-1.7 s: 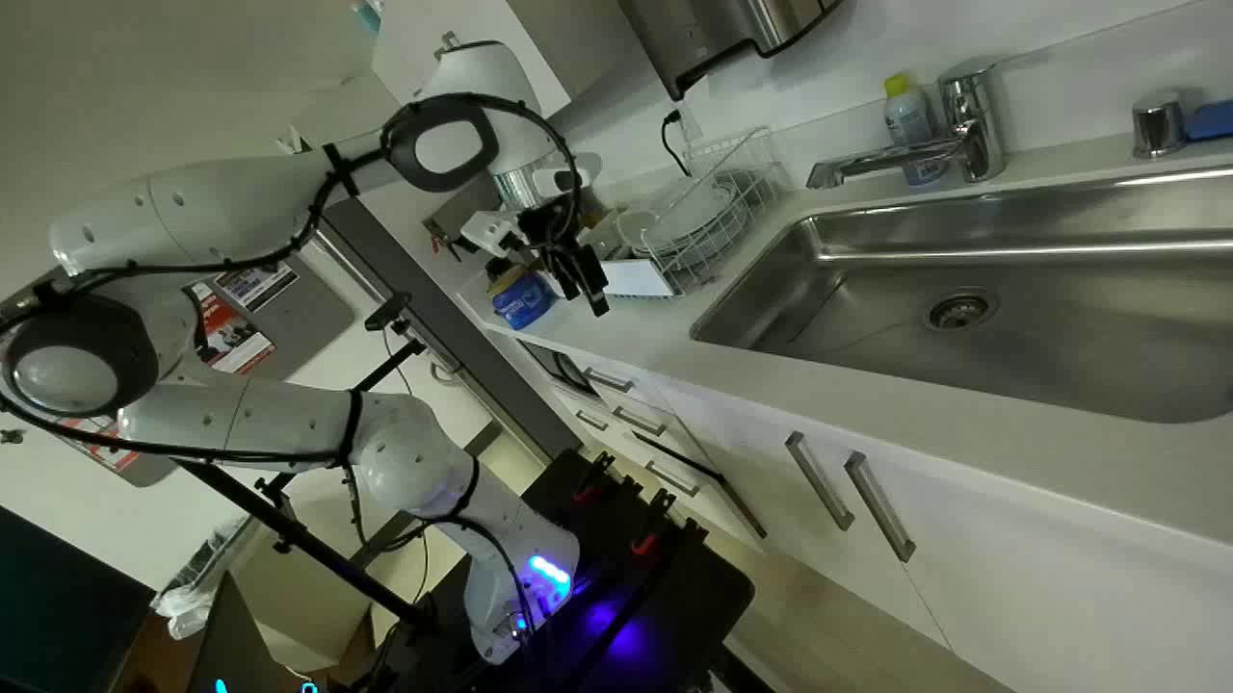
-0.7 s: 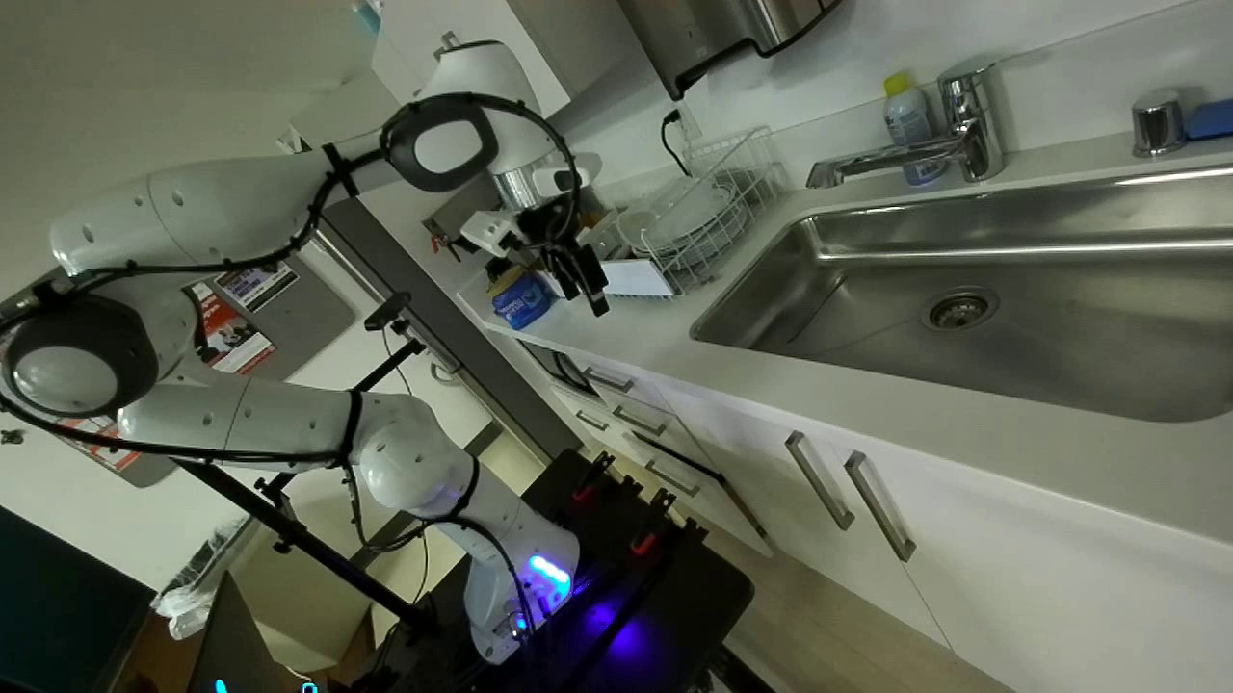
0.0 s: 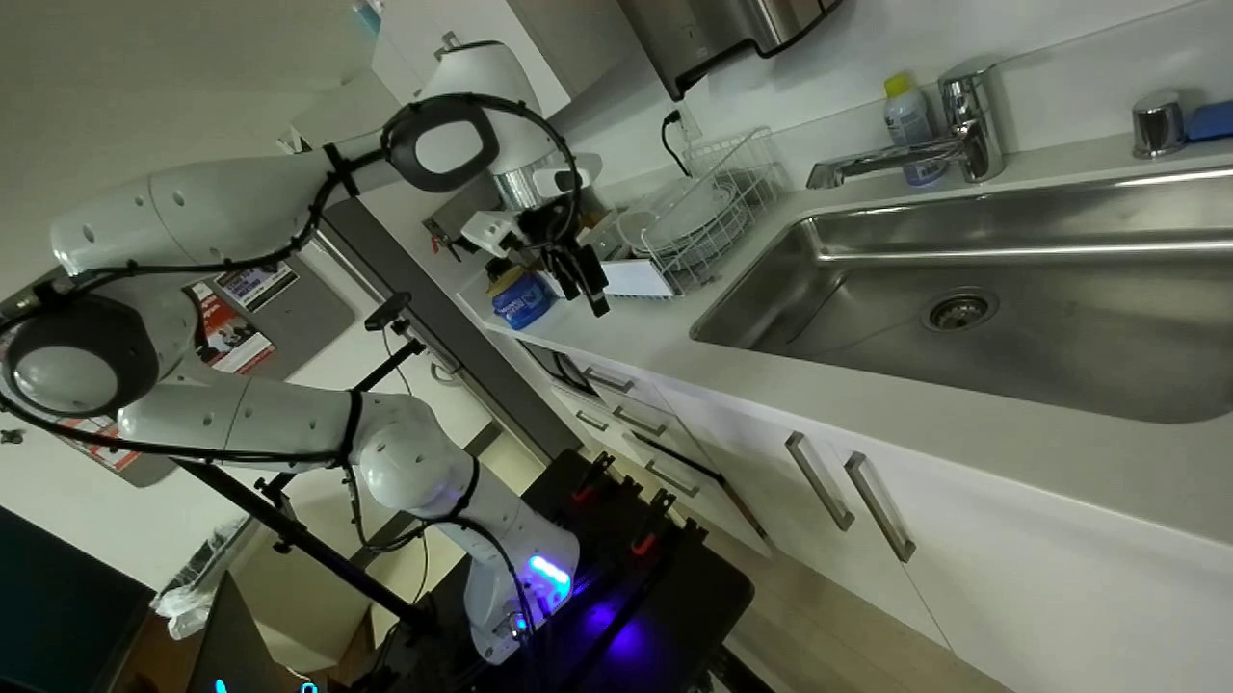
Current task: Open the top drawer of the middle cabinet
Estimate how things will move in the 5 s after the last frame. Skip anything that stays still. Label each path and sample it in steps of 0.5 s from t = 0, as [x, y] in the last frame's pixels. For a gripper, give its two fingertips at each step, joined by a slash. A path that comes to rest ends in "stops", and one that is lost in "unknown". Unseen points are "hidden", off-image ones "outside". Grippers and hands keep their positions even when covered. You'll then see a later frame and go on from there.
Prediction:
gripper: [604, 311]/[576, 297] [597, 314]/[566, 306] [567, 335]/[534, 338] [577, 318]/[544, 321] [528, 320]/[493, 328] [502, 340]/[467, 351] [505, 341]/[471, 357] [492, 369]/[467, 397] [491, 377]/[476, 411] stops

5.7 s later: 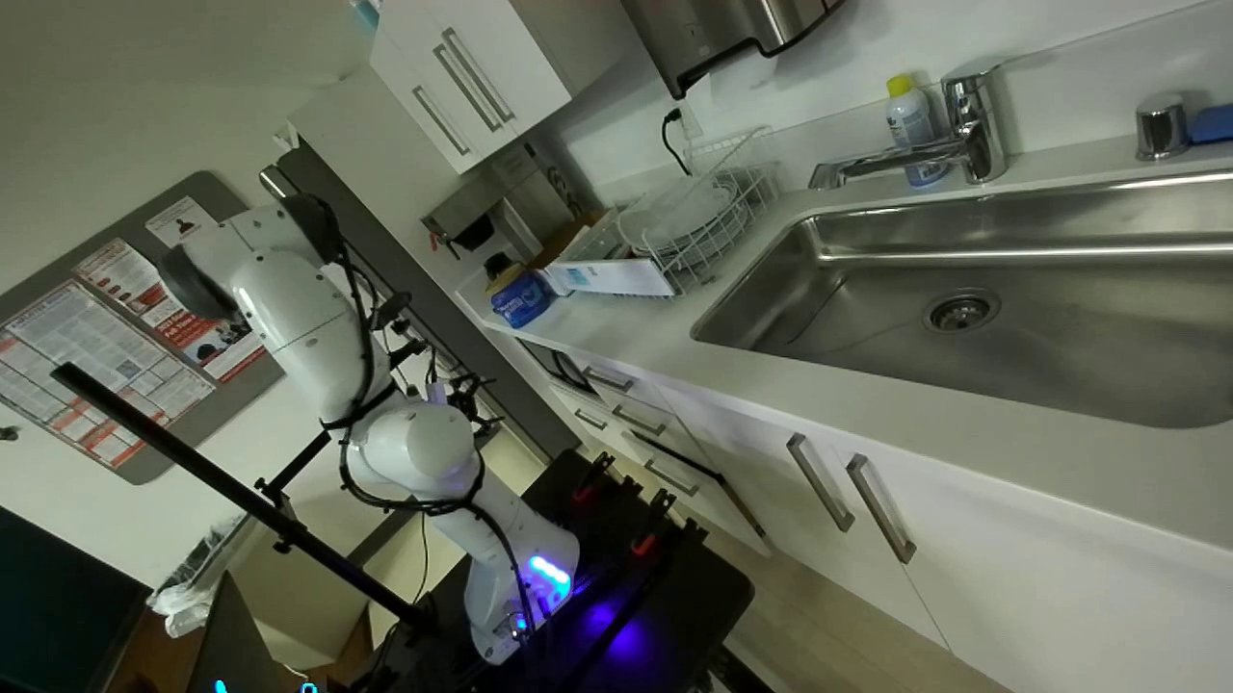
gripper: [494, 382]/[501, 416] [497, 387]/[504, 421] [493, 392]/[507, 423] [514, 406]/[529, 434] [525, 409]/[541, 436] [533, 396]/[553, 421] [555, 378]/[578, 400] [568, 376]/[591, 397] [568, 372]/[591, 392] [571, 371]/[594, 391] [579, 365]/[602, 384]

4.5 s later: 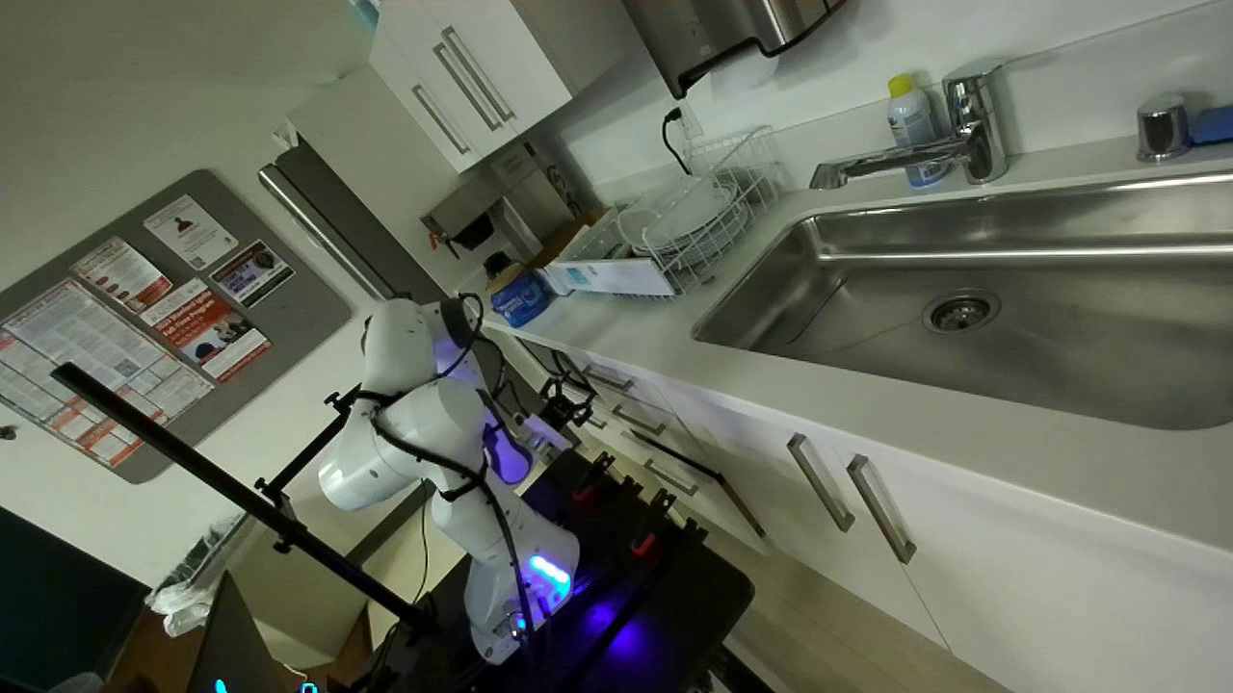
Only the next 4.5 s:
white drawer with metal handle: [616, 381] [616, 381] [616, 381] [616, 382] [613, 384] [599, 395] [587, 403] stops
gripper: [570, 372]/[594, 391] [578, 365]/[601, 385] [591, 366]/[604, 376] [598, 371]/[603, 375] [596, 373]/[601, 377] [571, 401]/[575, 404] [554, 419]/[558, 422] [548, 418]/[559, 428] [531, 414]/[551, 437] [508, 404]/[521, 433]

